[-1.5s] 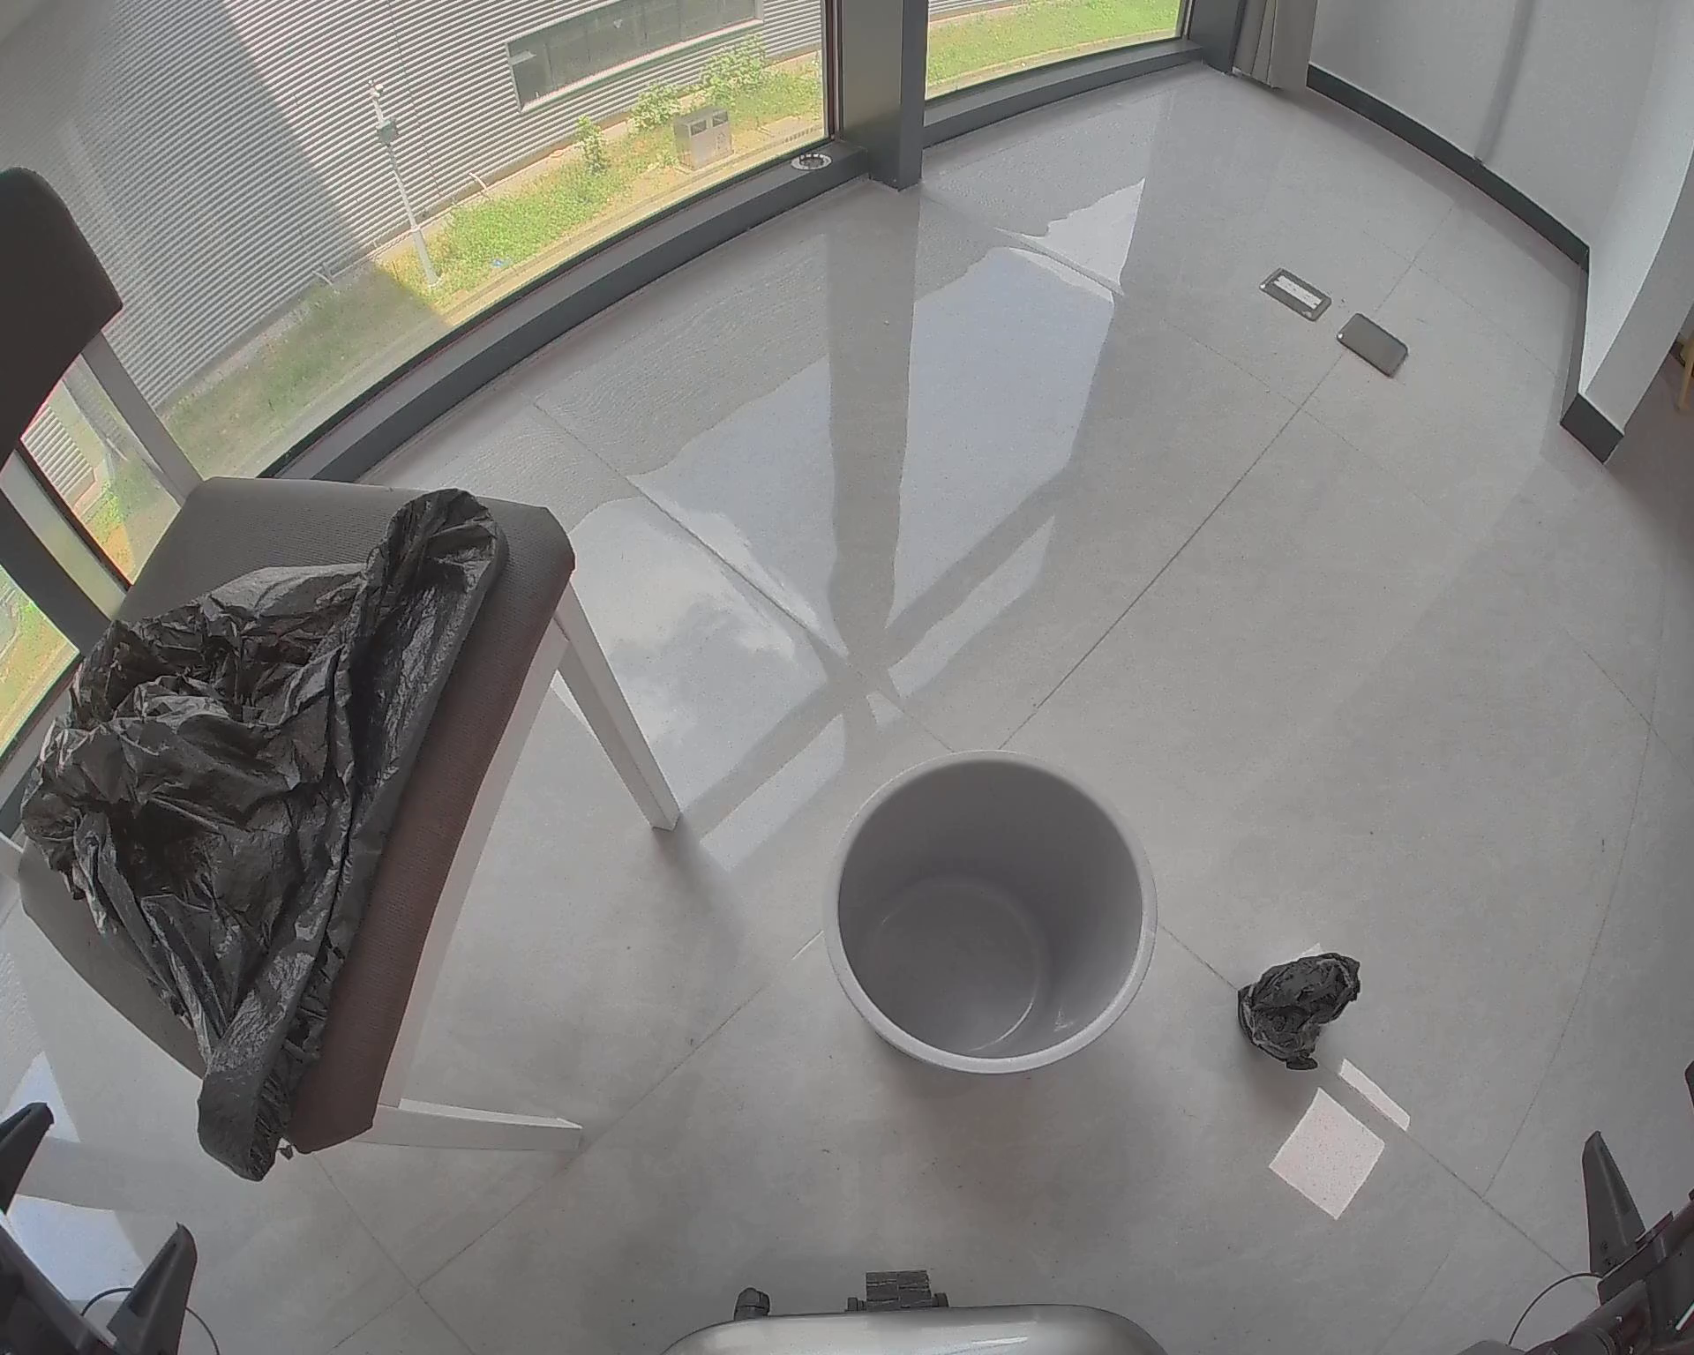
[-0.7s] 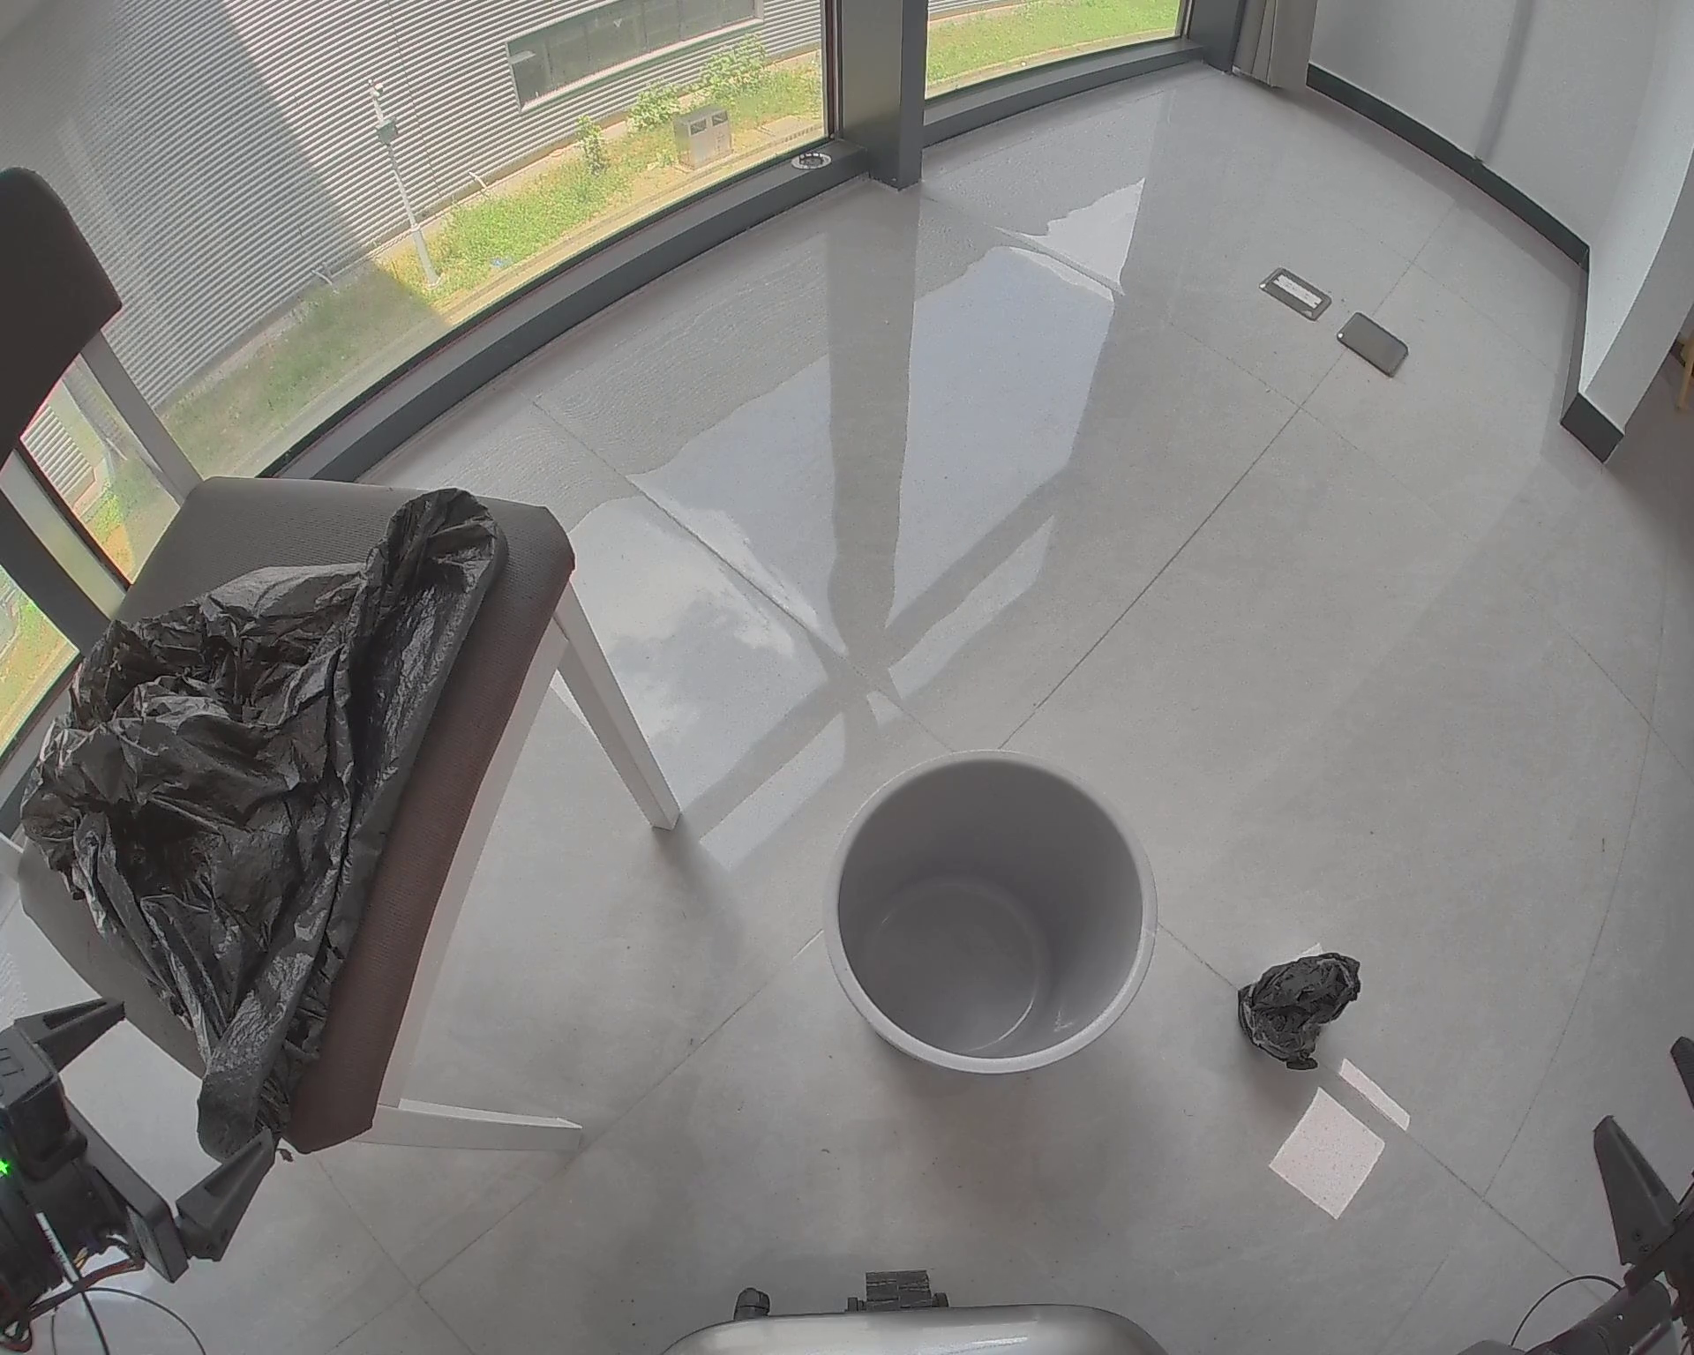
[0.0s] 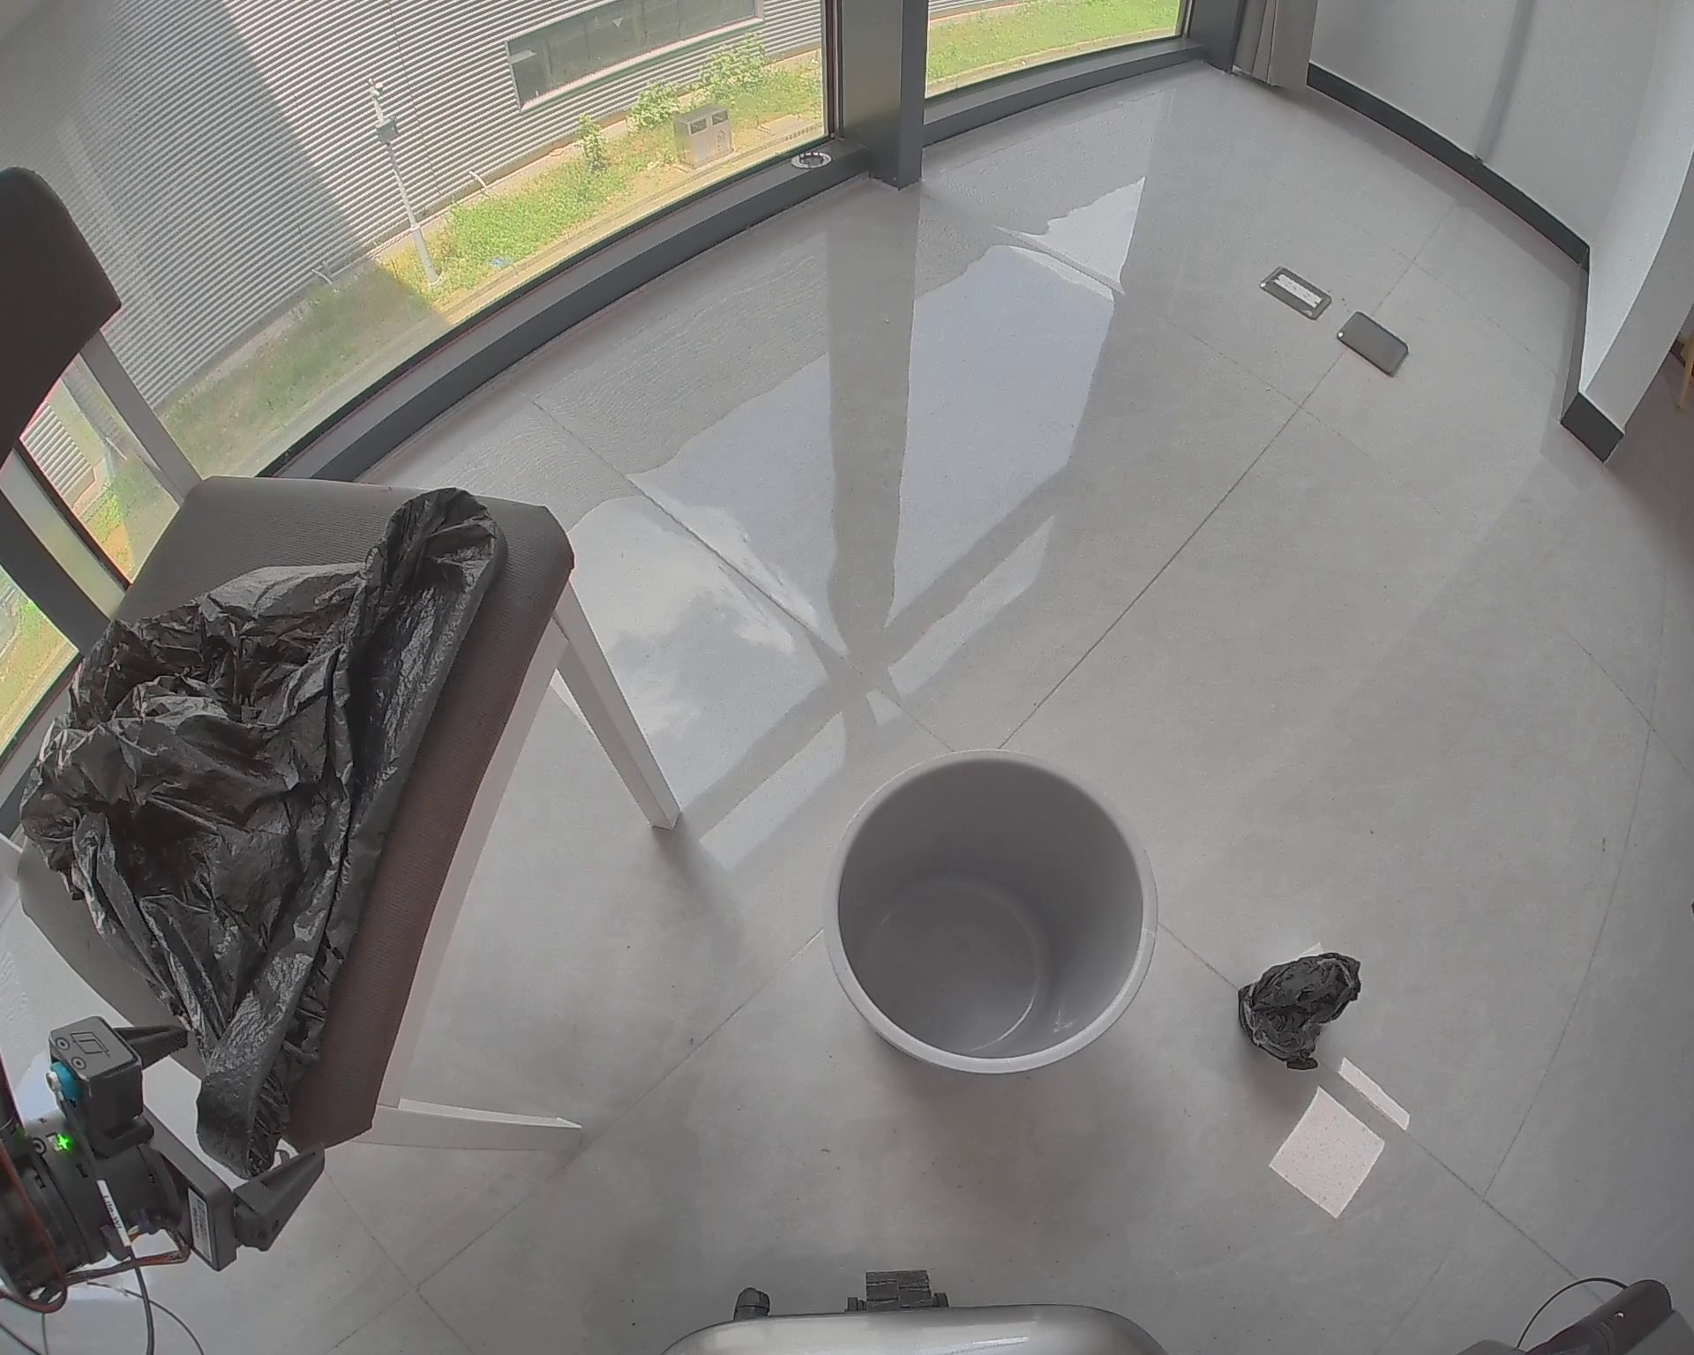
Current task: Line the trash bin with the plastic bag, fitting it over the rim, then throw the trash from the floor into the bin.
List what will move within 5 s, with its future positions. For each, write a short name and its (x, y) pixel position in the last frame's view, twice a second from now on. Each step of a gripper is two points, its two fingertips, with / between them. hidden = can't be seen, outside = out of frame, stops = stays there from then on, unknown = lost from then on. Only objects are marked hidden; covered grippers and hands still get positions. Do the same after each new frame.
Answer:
black plastic bag: (249, 783) (311, 771) (372, 759) (496, 716) (624, 573) (746, 524) (781, 543) (809, 505) (773, 474) (757, 452) (831, 524)
robot's left gripper: (182, 1048)/(312, 1165) (237, 1085)/(244, 1092) (286, 905)/(293, 916) (562, 742)/(569, 758) (653, 345)/(663, 349) (856, 177)/(871, 177) (906, 71)/(923, 69) (924, 43)/(942, 40) outside outside outside
robot's right gripper: outside (1653, 952)/outside (1613, 898)/(1673, 840) (1555, 806)/(1617, 764) (1426, 821)/(1490, 761) (1298, 739)/(1381, 679) (1176, 739)/(1272, 676) (1107, 768)/(1208, 693) (1030, 752)/(1135, 679) (986, 768)/(1088, 694) (1064, 800)/(1070, 796)

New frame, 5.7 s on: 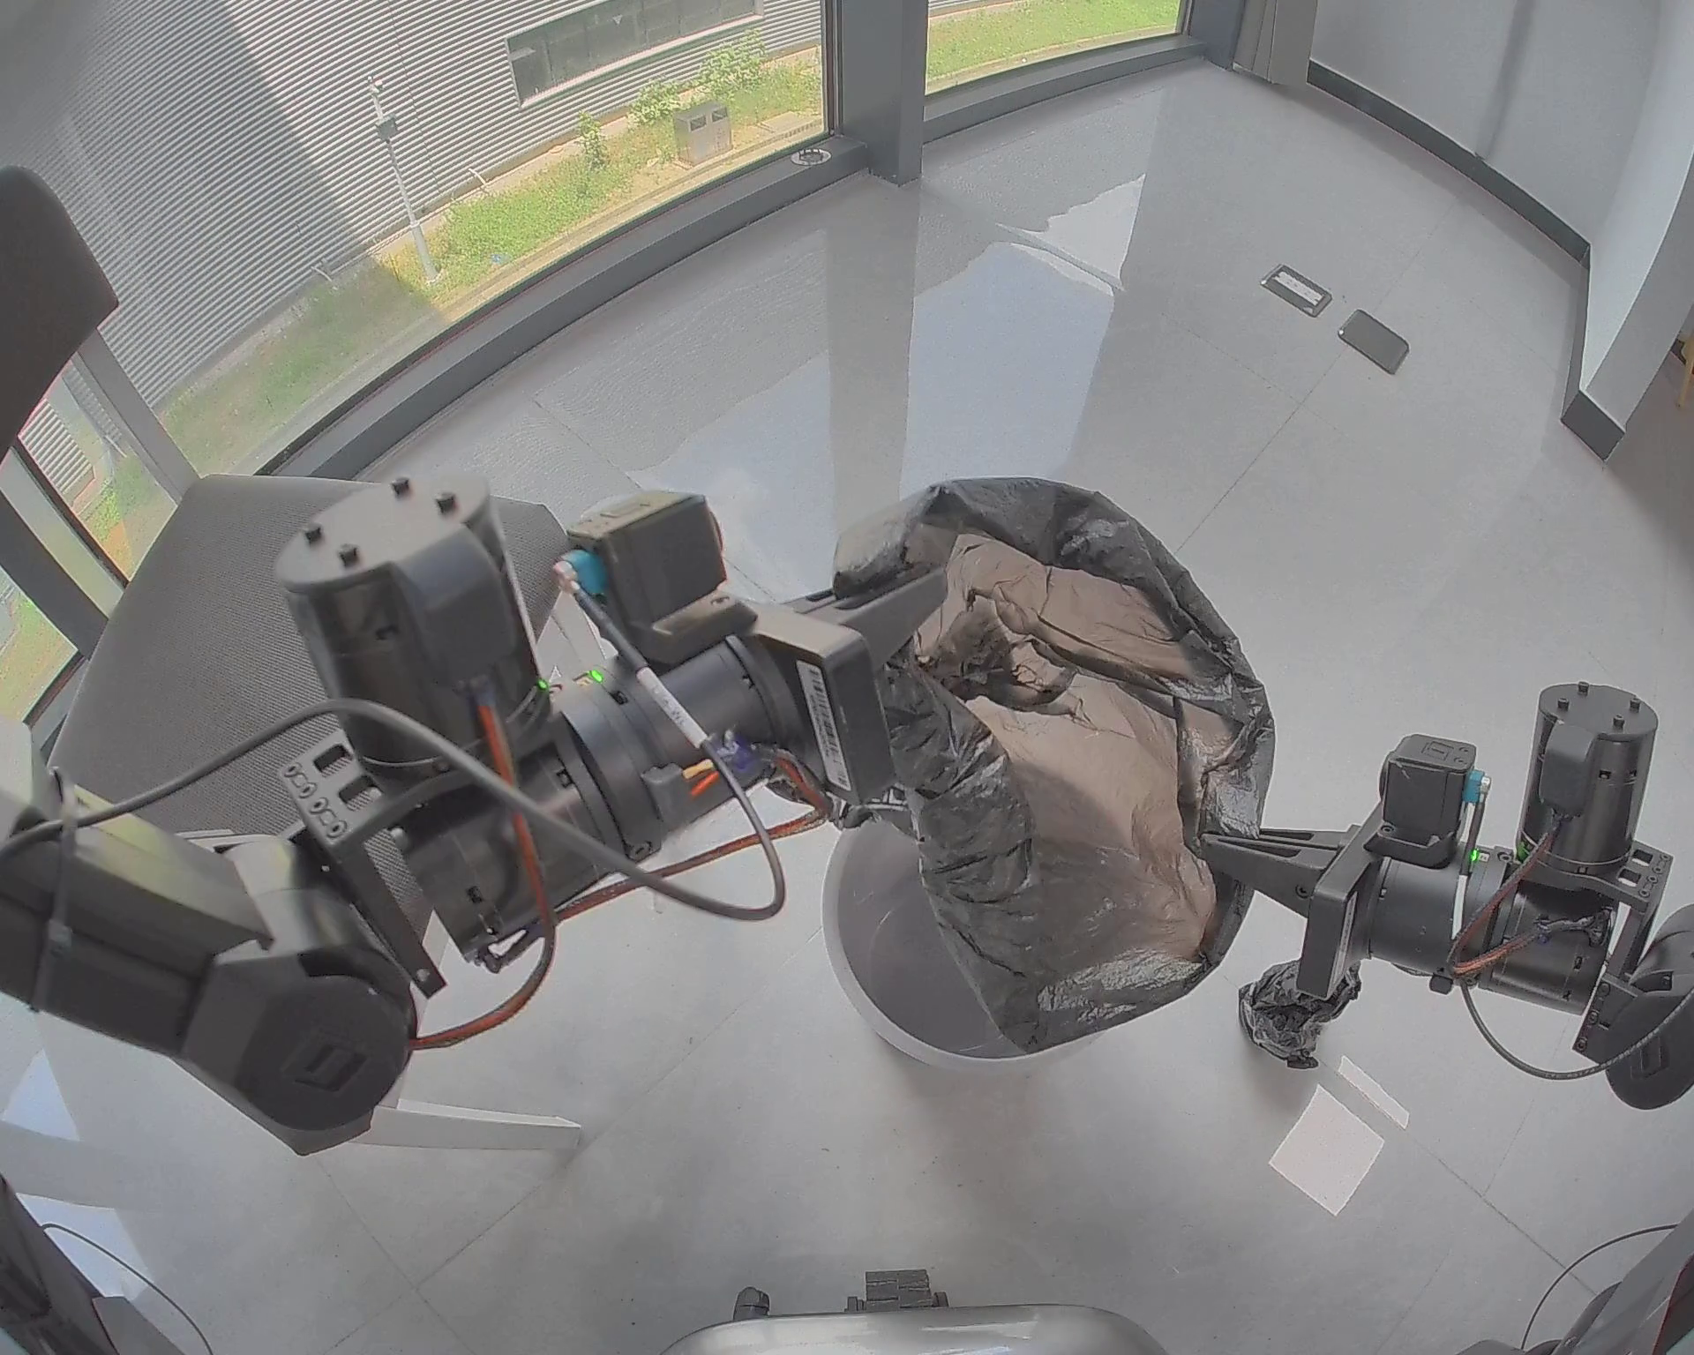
black plastic bag: (1053, 757) (1051, 826) (1067, 881) (1133, 913) (1129, 884) (1054, 850) (1035, 831) (1038, 830) (1041, 829) (1034, 836) (1015, 854)
robot's left gripper: (933, 580)/(942, 582) (946, 669)/(954, 670) (986, 718)/(993, 719) (1036, 744)/(1044, 745) (980, 723)/(987, 723) (880, 707)/(885, 706) (872, 730)/(878, 730) (834, 756)/(839, 756) (884, 714)/(889, 714) (908, 681)/(914, 680) (903, 696)/(909, 696)
robot's right gripper: (1217, 834)/(1222, 830) (1207, 878)/(1212, 874) (1223, 960)/(1227, 955) (1309, 992)/(1313, 987) (1314, 951)/(1318, 946) (1236, 875)/(1240, 870) (1231, 868)/(1235, 864) (1190, 917)/(1194, 913) (1246, 890)/(1250, 886) (1256, 861)/(1263, 853) (1210, 907)/(1291, 813)

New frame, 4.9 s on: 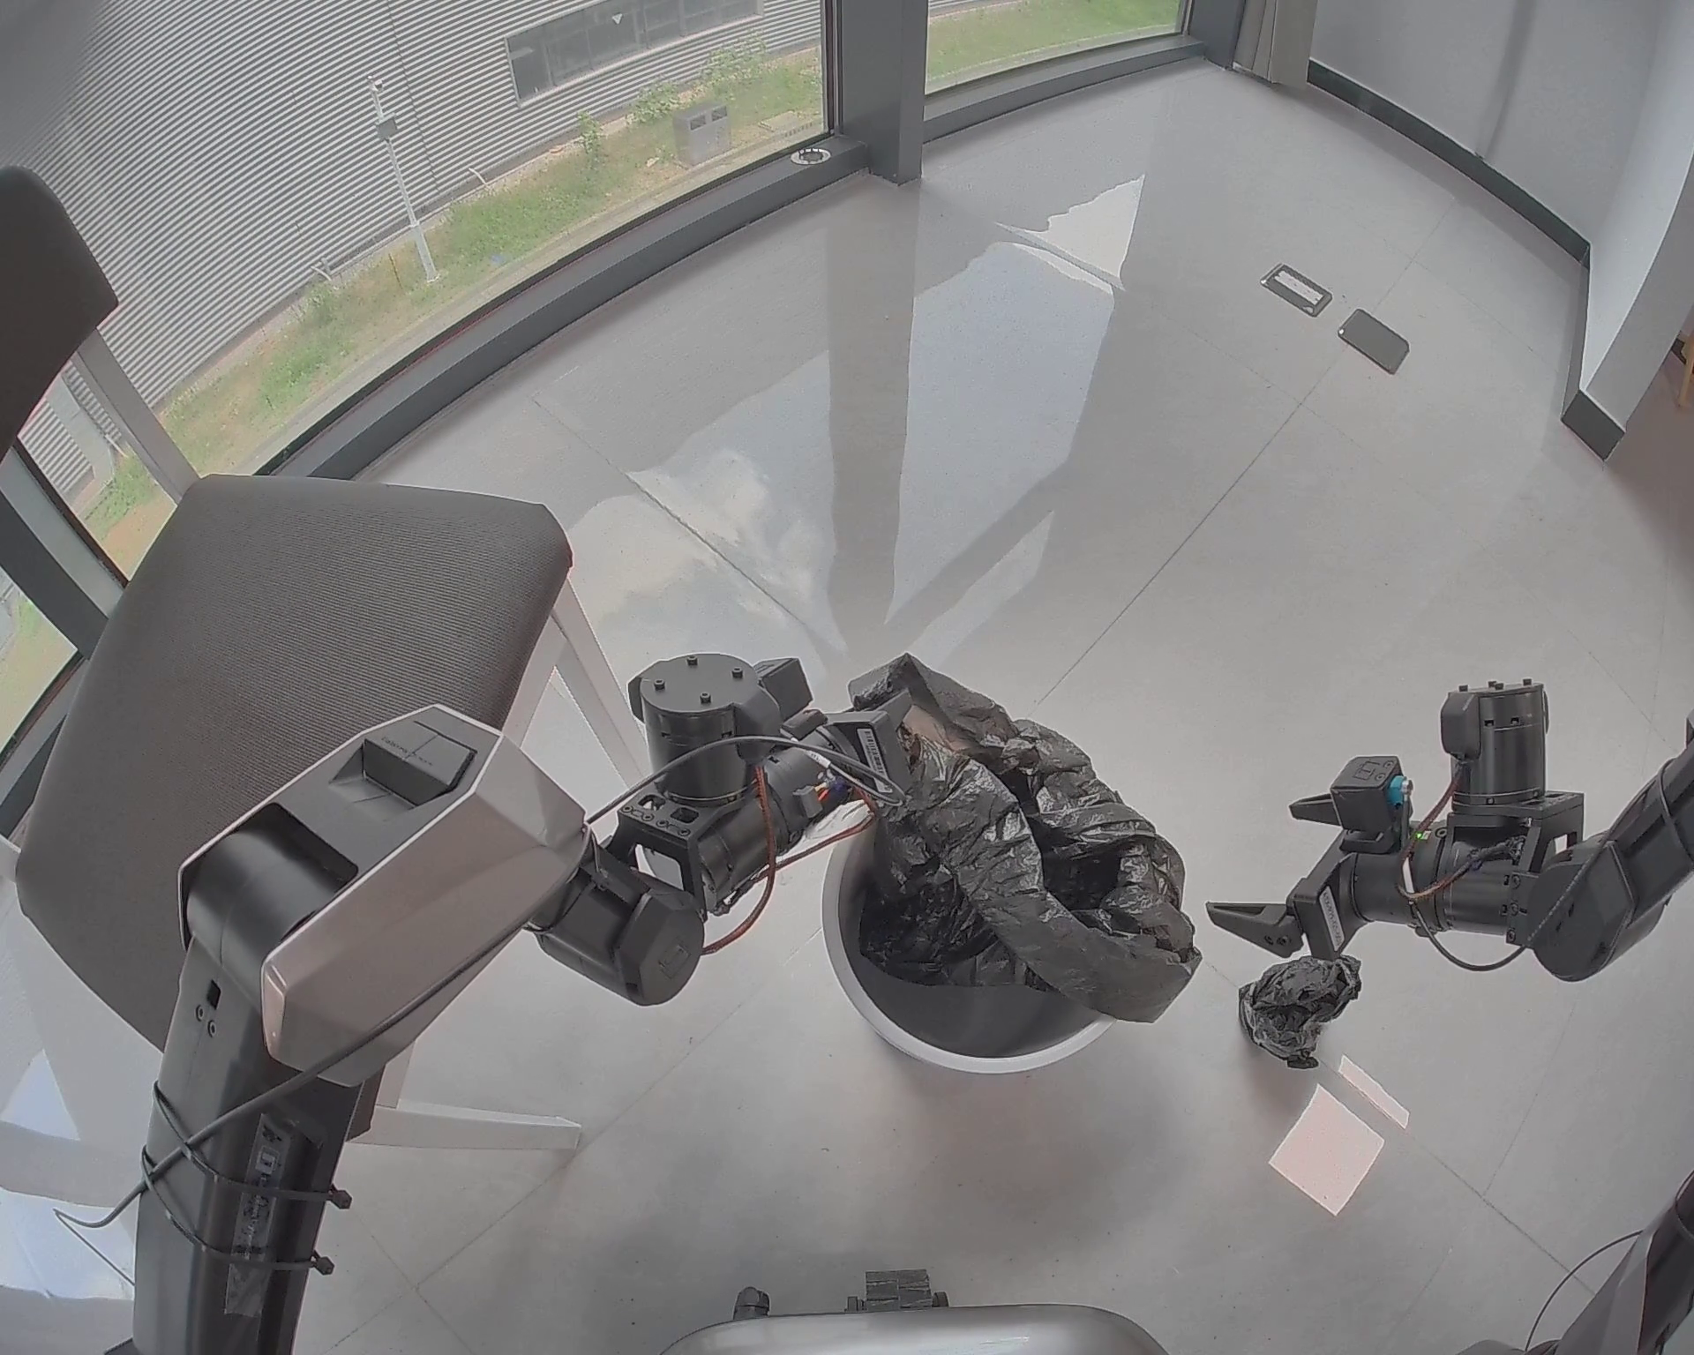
black plastic bag: (1016, 852) (1004, 855) (988, 851) (981, 852) (979, 857) (979, 864) (982, 886) (985, 902) (977, 909) stops
robot's left gripper: (909, 693)/(914, 692) (855, 731)/(860, 731) (841, 745)/(846, 745) (786, 755)/(891, 755) (779, 744)/(893, 744) (788, 722)/(906, 723) (774, 712)/(895, 714) (773, 712)/(894, 713) (768, 719)/(888, 720) stops
robot's right gripper: (1221, 898)/(1301, 810) (1129, 961)/(1208, 849) (1039, 995)/(1116, 879) (1006, 996)/(1081, 888) (988, 992)/(1060, 889) (993, 958)/(996, 953) (922, 1015)/(925, 1010) (880, 1013)/(883, 1008) (823, 980)/(826, 975) (798, 1030)/(859, 934) (791, 1046)/(873, 924)

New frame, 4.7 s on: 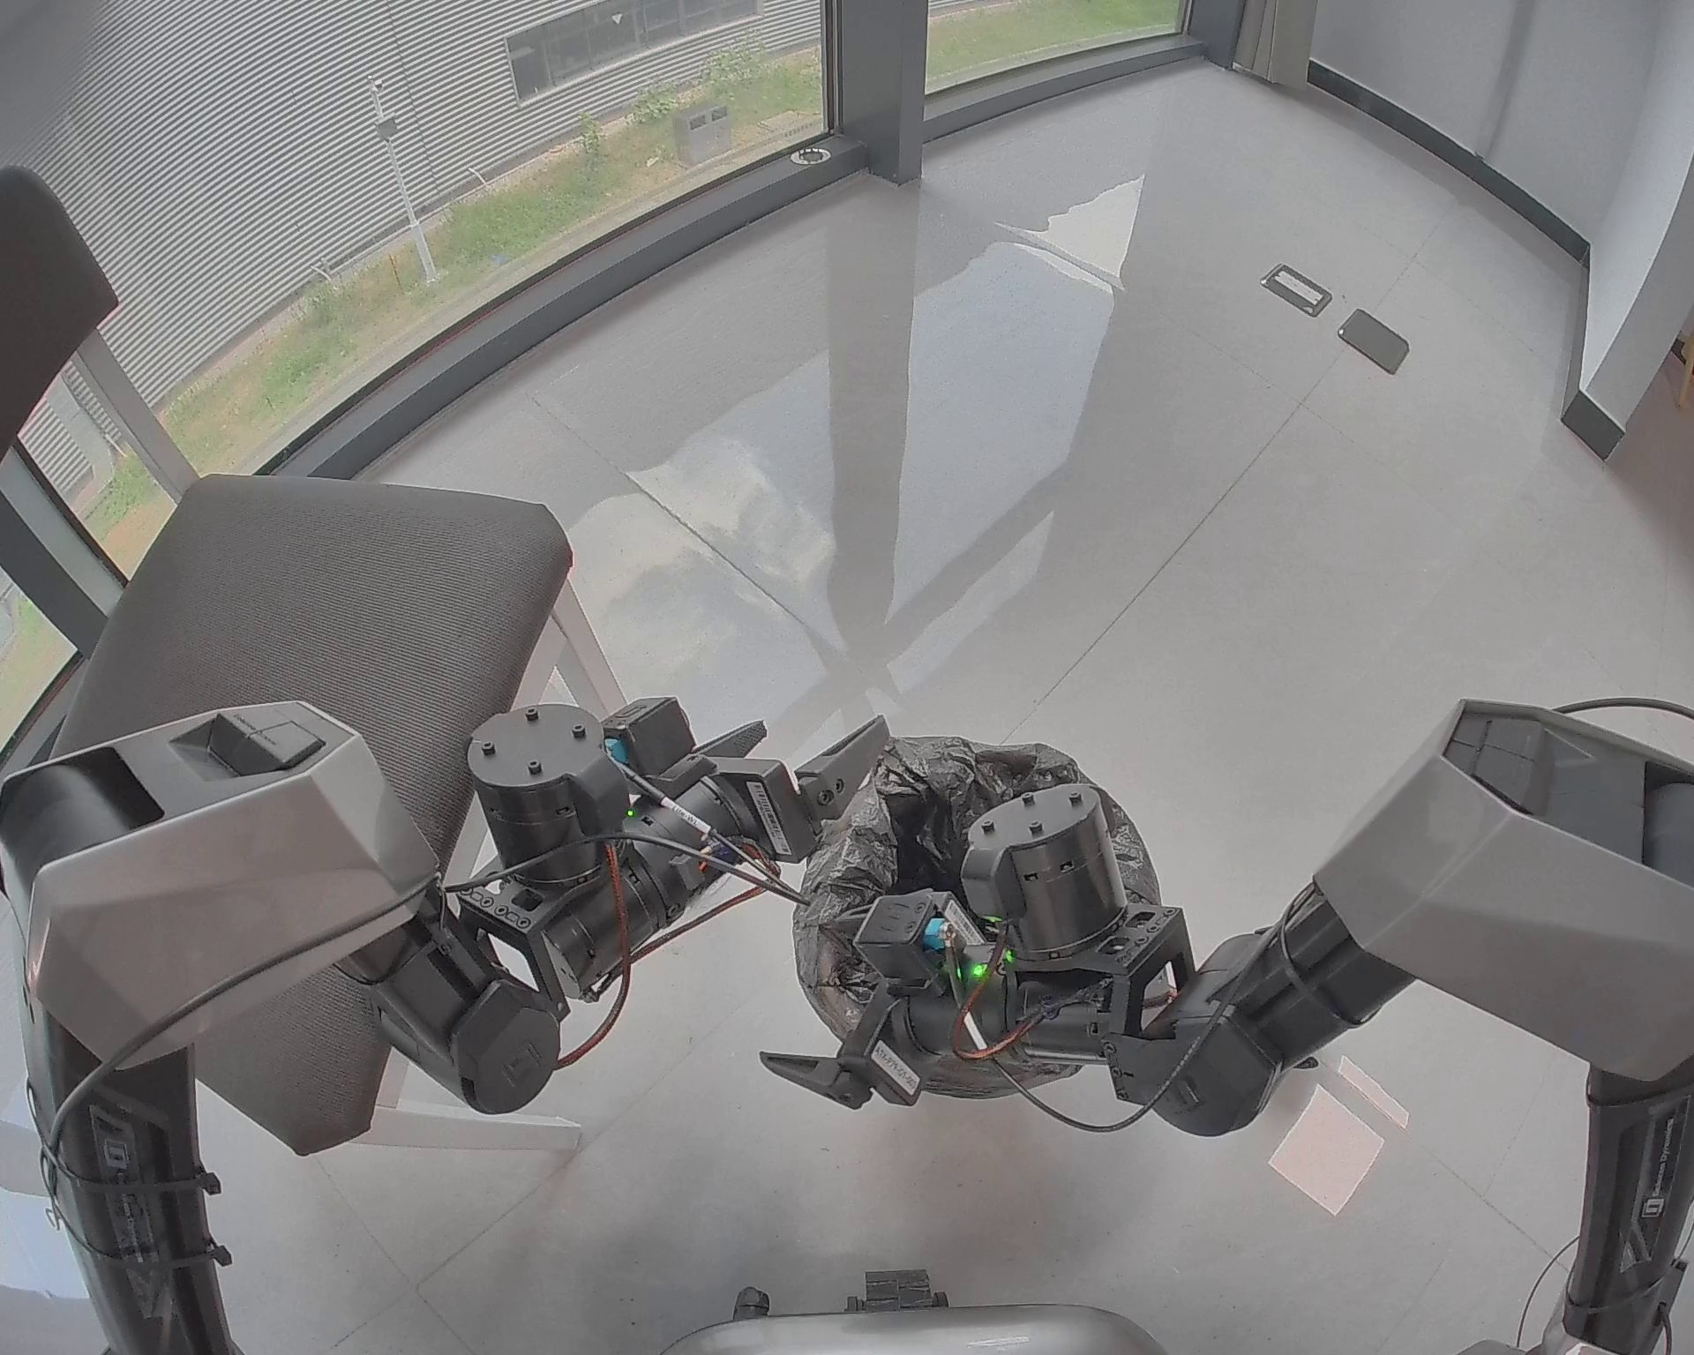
robot's left gripper: (767, 726)/(887, 728) (767, 727)/(888, 729) (780, 718)/(908, 745) (826, 704)/(961, 754) (798, 698)/(934, 745) (792, 698)/(928, 743) (786, 701)/(923, 741) (791, 706)/(926, 746) (801, 719)/(936, 761) (799, 714)/(934, 755) (789, 710)/(924, 750)
robot's right gripper: (778, 1037)/(855, 914) (856, 1041)/(939, 920) (1142, 966)/(1239, 849) (1347, 1020)/(1447, 916) (1355, 1024)/(1448, 938) (1315, 1068)/(1401, 992) (1313, 1060)/(1395, 990) (1298, 1027)/(1377, 961) (1284, 999)/(1360, 937) (1310, 966)/(1315, 963) (1322, 975)/(1325, 972)

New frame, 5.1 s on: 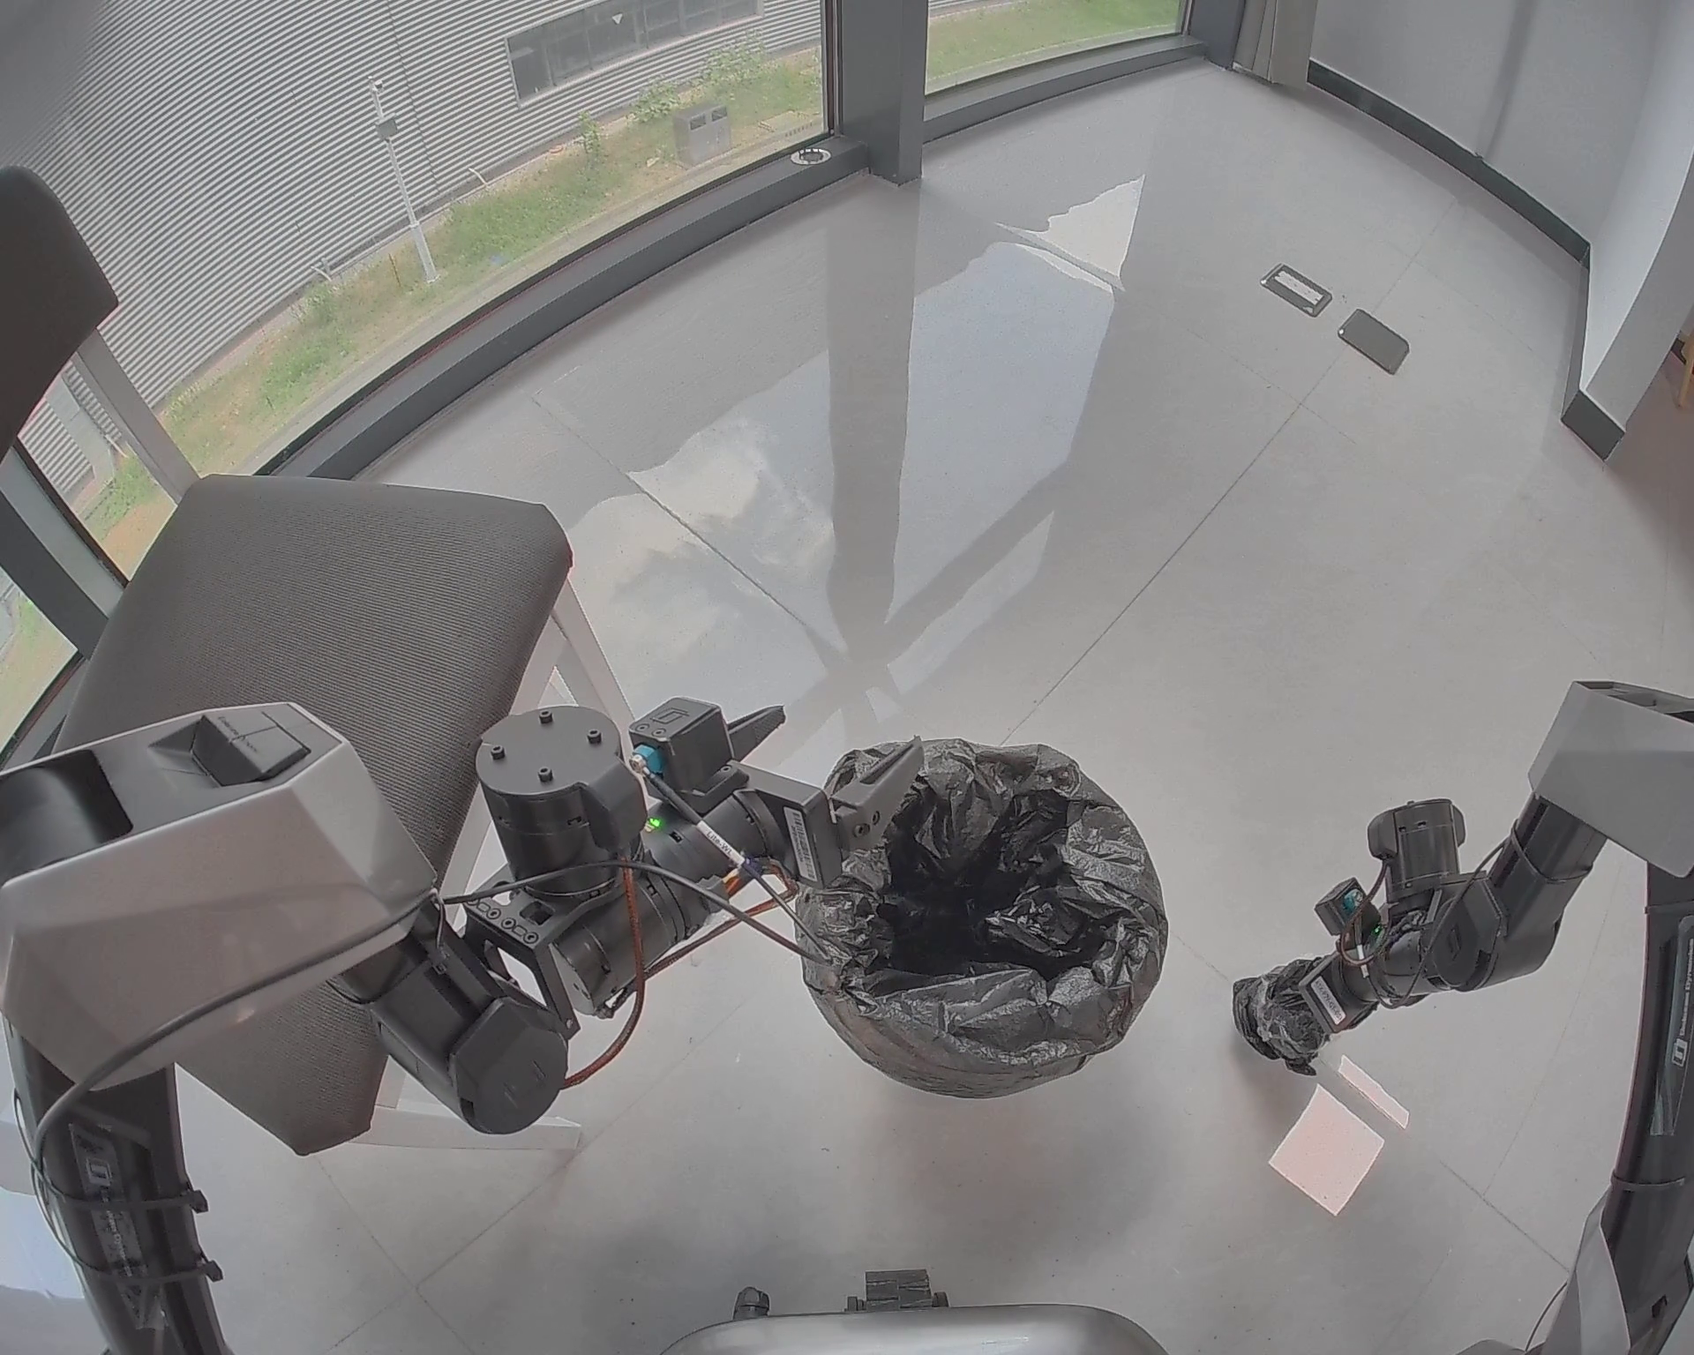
small crumpled black trash: (1289, 1014) (1318, 955) (1229, 871) (1140, 787) (1055, 815) (1008, 851) (992, 879) (981, 907) (971, 934) (966, 944) (963, 949)
robot's left gripper: (786, 712)/(921, 750) (725, 687)/(859, 716) (664, 653)/(800, 673) (636, 648)/(771, 665) (643, 652)/(780, 669) (653, 652)/(792, 670) (651, 650)/(789, 667) (648, 658)/(784, 675) (650, 667)/(784, 683) (639, 652)/(776, 668) (559, 632)/(717, 664)
robot's right gripper: (1329, 972)/(1333, 969) (1364, 913)/(1368, 910) (1316, 790)/(1321, 786) (1212, 701)/(1216, 696) (1086, 745)/(1091, 739) (1024, 836)/(1028, 830) (1025, 903)/(1029, 896) (1038, 862)/(1042, 856) (964, 909)/(1041, 796) (1068, 774)/(1170, 664) (1407, 630)/(1522, 592)

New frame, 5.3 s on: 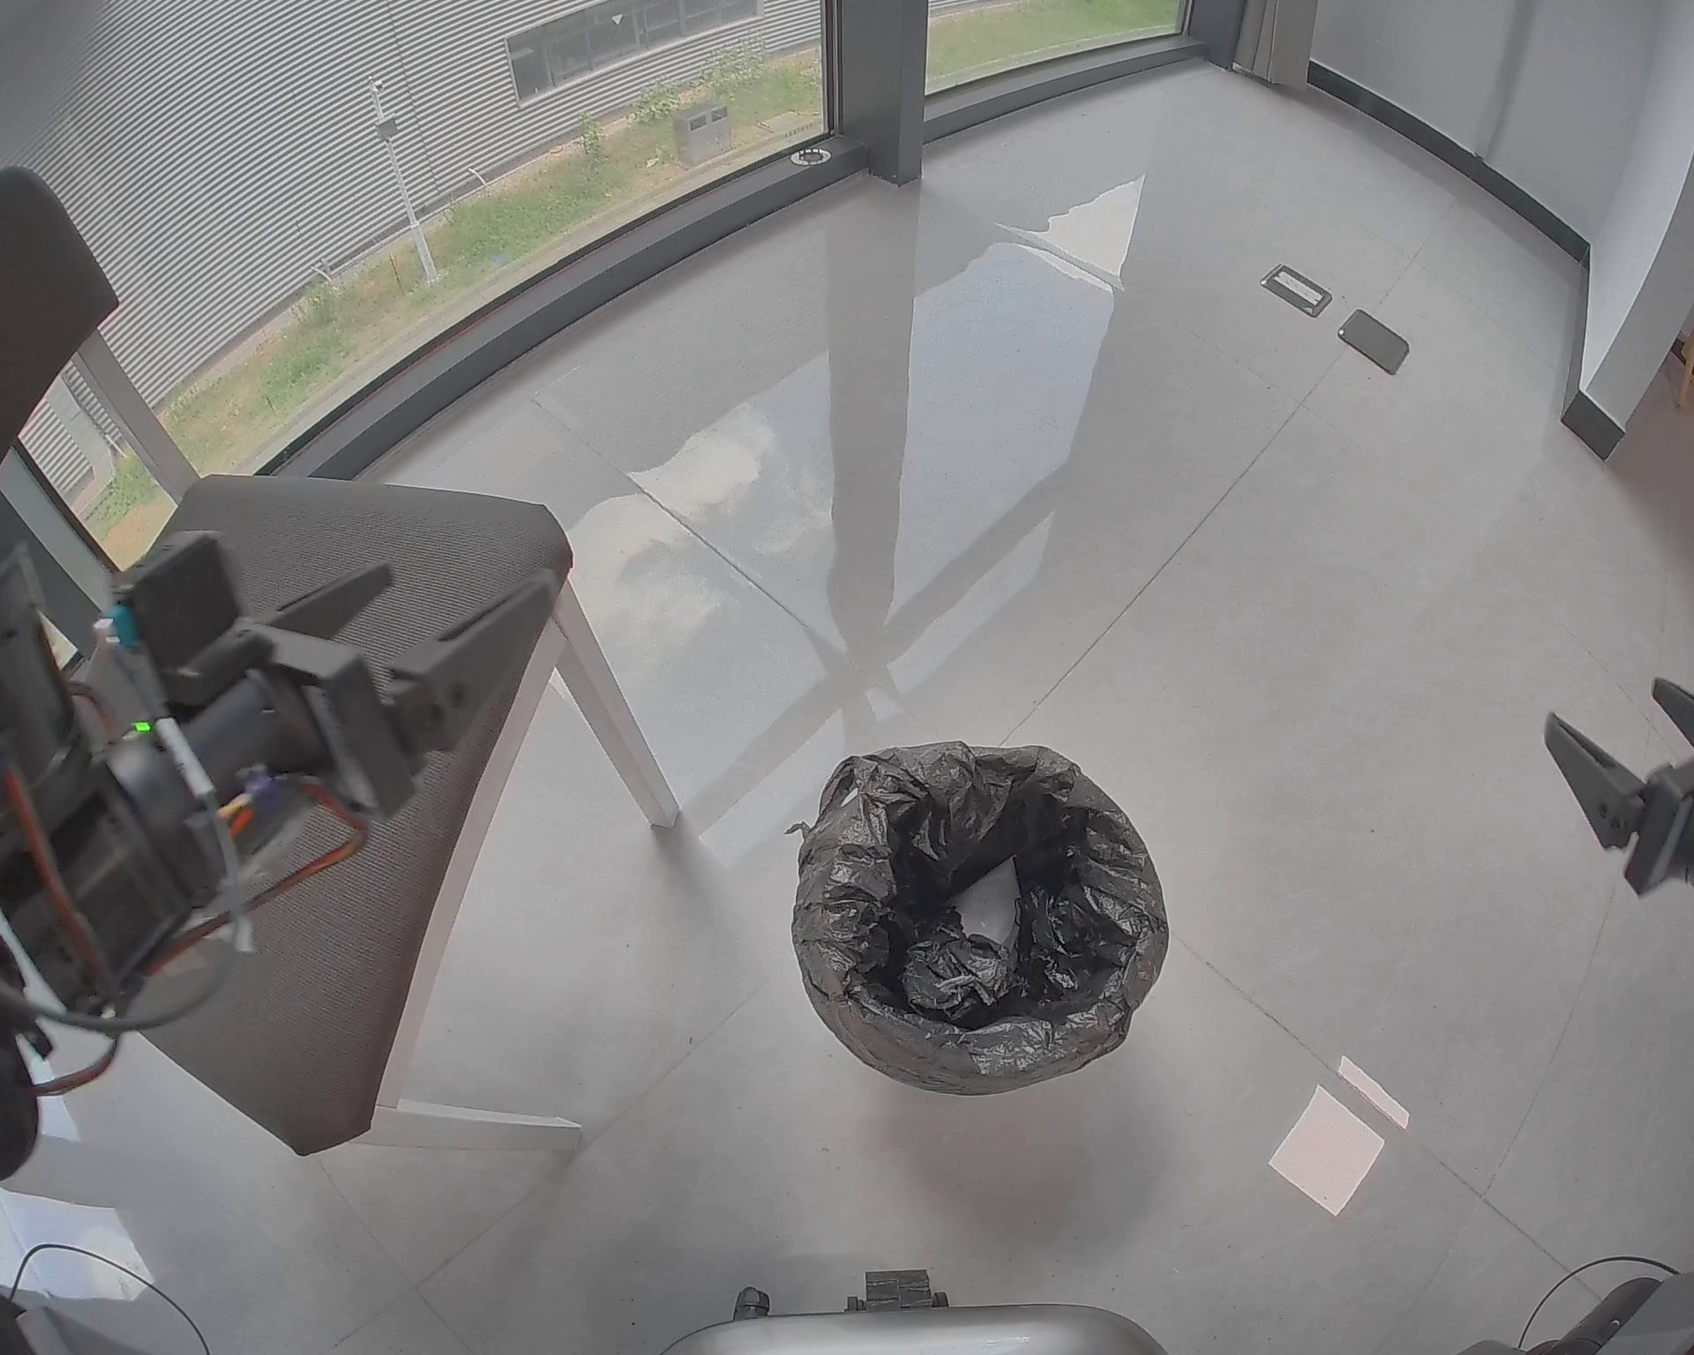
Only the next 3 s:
robot's left gripper: (387, 579)/(545, 604) outside/(4, 759) outside (66, 1120)/(168, 1172) (86, 1142)/(204, 1202) stops
robot's right gripper: (1557, 711)/(1657, 684) (1657, 957)/outside (1583, 1152)/(1661, 1062) (1611, 1116)/outside (1613, 1114)/outside (1596, 1132)/(1685, 1064) (1612, 1113)/outside

